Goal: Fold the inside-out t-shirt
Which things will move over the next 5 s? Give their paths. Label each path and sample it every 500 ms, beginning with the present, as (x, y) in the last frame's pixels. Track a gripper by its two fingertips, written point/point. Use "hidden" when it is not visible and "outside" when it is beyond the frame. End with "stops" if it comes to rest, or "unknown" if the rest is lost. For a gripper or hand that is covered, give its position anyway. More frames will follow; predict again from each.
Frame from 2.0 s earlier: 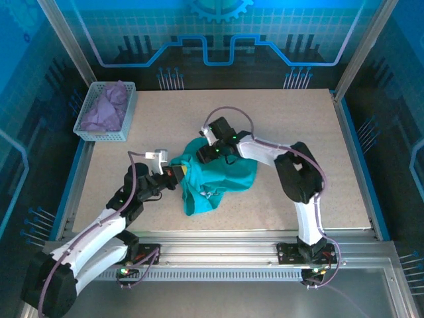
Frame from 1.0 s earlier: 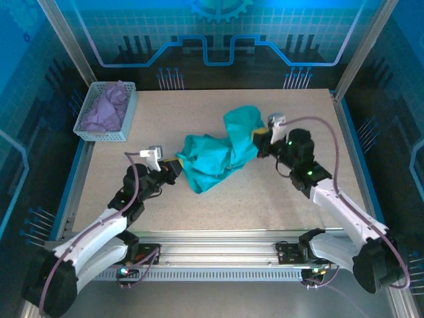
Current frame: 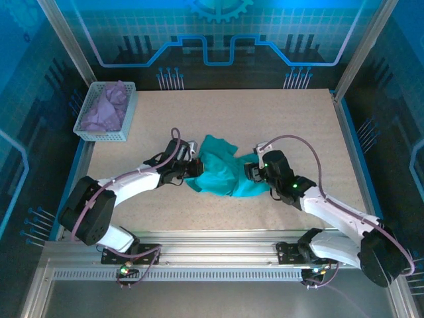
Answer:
robot's left gripper: (202, 168)/(202, 168) (209, 151)/(209, 151) (241, 175)/(242, 175) (212, 160)/(224, 163) (193, 170)/(208, 171) (200, 163)/(215, 170) (217, 154)/(224, 160) (224, 163)/(225, 163) (220, 164)/(221, 164) (214, 160)/(214, 160) (216, 160)/(217, 160)
robot's right gripper: (248, 164)/(260, 160) (228, 174)/(238, 165) (270, 157)/(285, 156) (244, 171)/(259, 165) (232, 163)/(234, 162) (233, 152)/(233, 152) (232, 155)/(232, 155) (237, 165)/(250, 155) (217, 186)/(225, 175) (241, 158)/(241, 158) (250, 166)/(259, 161)

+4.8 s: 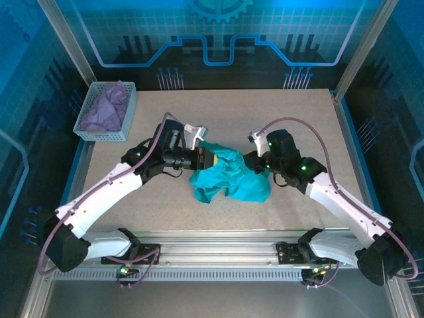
robot's left gripper: (216, 160)/(217, 160) (216, 159)/(216, 159) (210, 155)/(210, 155) (197, 154)/(206, 155) (212, 164)/(220, 169) (220, 162)/(226, 166) (224, 161)/(225, 161) (213, 152)/(213, 152) (211, 148)/(212, 148) stops
robot's right gripper: (245, 156)/(250, 154) (233, 184)/(242, 174) (233, 171)/(233, 171) (229, 169)/(229, 169) (228, 168)/(228, 168) (228, 168)/(228, 168) (234, 163)/(235, 162) (244, 161)/(251, 154) (220, 178)/(221, 176) (218, 182)/(222, 174) (215, 163)/(220, 157)

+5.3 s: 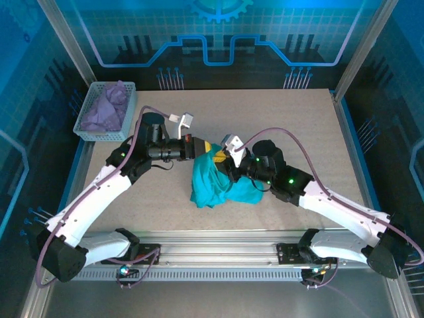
robot's left gripper: (210, 147)/(210, 147) (210, 146)/(210, 146) (186, 153)/(197, 153) (209, 158)/(210, 158) (206, 158)/(206, 159) (211, 162)/(211, 163) (211, 159)/(212, 160) (195, 158)/(206, 161) (213, 164)/(224, 167) (196, 152)/(196, 152) (185, 151)/(192, 151)
robot's right gripper: (214, 158)/(216, 155) (213, 156)/(213, 156) (213, 143)/(213, 143) (209, 143)/(209, 143) (229, 144)/(235, 137) (220, 162)/(224, 150) (213, 154)/(213, 154) (210, 139)/(210, 138) (210, 133)/(210, 133) (230, 128)/(230, 128) (221, 142)/(221, 142)

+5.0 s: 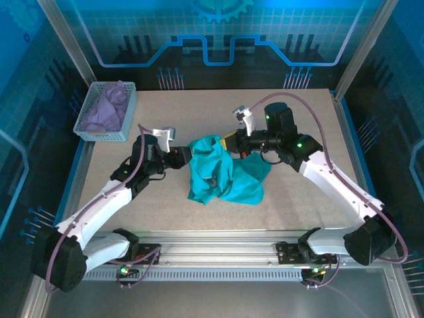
robot's left gripper: (186, 150)/(192, 150) (182, 153)/(196, 156) (197, 144)/(197, 144) (192, 147)/(195, 147) (181, 152)/(195, 156) (192, 148)/(204, 153) (204, 143)/(205, 143) (202, 151)/(202, 151) (200, 146)/(200, 146) (198, 149)/(198, 149) (198, 149)/(198, 149)
robot's right gripper: (221, 142)/(221, 142) (217, 142)/(217, 142) (223, 144)/(223, 144) (221, 150)/(221, 150) (216, 151)/(216, 151) (215, 150)/(215, 150) (222, 147)/(222, 147) (228, 129)/(230, 128) (218, 172)/(226, 165) (201, 165)/(210, 165) (204, 162)/(210, 164)

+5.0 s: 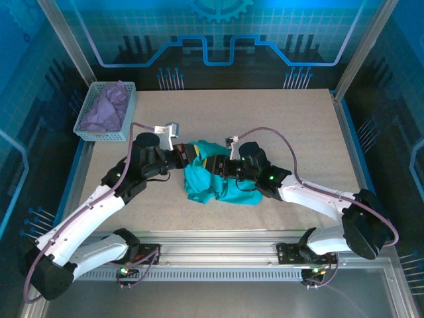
robot's left gripper: (198, 149)/(198, 149) (182, 144)/(182, 144) (186, 160)/(198, 162) (186, 150)/(203, 162) (213, 155)/(213, 155) (206, 144)/(207, 144) (180, 148)/(191, 150) (202, 160)/(208, 163) (205, 158)/(205, 158) (202, 154)/(202, 154) (203, 153)/(203, 153)
robot's right gripper: (204, 162)/(210, 164) (222, 147)/(222, 147) (222, 152)/(222, 152) (222, 156)/(222, 156) (225, 161)/(225, 161) (225, 167)/(225, 167) (217, 162)/(217, 162) (217, 159)/(217, 159) (223, 157)/(224, 156) (221, 161)/(225, 156) (214, 160)/(218, 156)

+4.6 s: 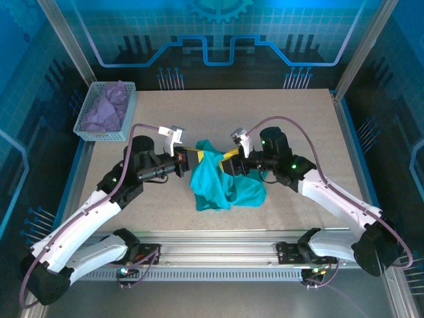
teal t-shirt: (225, 177) (225, 173) (224, 170) (224, 170) (225, 170) (230, 166) stops
robot's left gripper: (202, 153)/(203, 153) (202, 156)/(202, 156) (204, 170)/(208, 173) (200, 167)/(210, 171) (197, 167)/(208, 171) (189, 166)/(200, 174) (203, 155)/(211, 172) (211, 157)/(215, 173) (214, 159)/(215, 165) (203, 159)/(203, 159) (201, 159)/(202, 159)
robot's right gripper: (219, 163)/(225, 157) (214, 154)/(216, 153) (217, 147)/(217, 147) (219, 145)/(220, 145) (220, 144)/(220, 144) (228, 136)/(228, 136) (226, 138)/(226, 138) (224, 139)/(224, 139) (224, 139)/(224, 139) (227, 139)/(228, 139) (238, 154)/(247, 149)

